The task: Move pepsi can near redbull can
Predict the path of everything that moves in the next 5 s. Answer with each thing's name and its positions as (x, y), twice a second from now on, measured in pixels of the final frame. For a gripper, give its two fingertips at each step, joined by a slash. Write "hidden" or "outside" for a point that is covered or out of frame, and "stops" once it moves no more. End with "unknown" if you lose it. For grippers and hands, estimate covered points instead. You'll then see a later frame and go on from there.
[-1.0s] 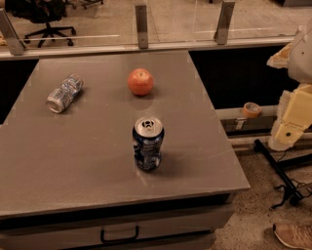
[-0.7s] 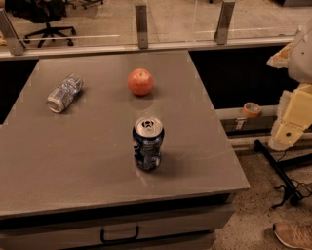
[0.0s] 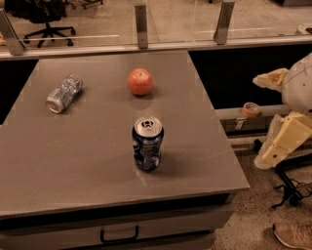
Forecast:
blue Pepsi can: (148, 144) (148, 144) (148, 144) (148, 144) (148, 144) (148, 144) (148, 144) (147, 144) (143, 143) (128, 133) (113, 118)
robot gripper with yellow fingers: (254, 81)/(258, 164) (232, 92)/(236, 177) (214, 94)/(214, 182) (206, 100)/(202, 182) (193, 105)/(188, 183) (179, 110)/(173, 183) (165, 110)/(159, 182) (150, 120)/(146, 174) (141, 128)/(137, 167) (126, 121)/(123, 157) (111, 108)/(107, 141)

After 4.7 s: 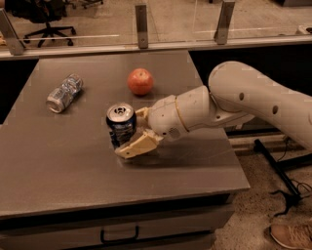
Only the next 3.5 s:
blue Pepsi can: (122, 128) (108, 113) (95, 104) (85, 98) (78, 97) (73, 96) stops
robot gripper with yellow fingers: (120, 117)/(117, 152) (107, 104)/(102, 135) (95, 95)/(89, 124) (86, 91)/(79, 118) (80, 89)/(73, 116) (75, 89)/(68, 116) (81, 83)/(72, 125) (89, 77)/(77, 134)

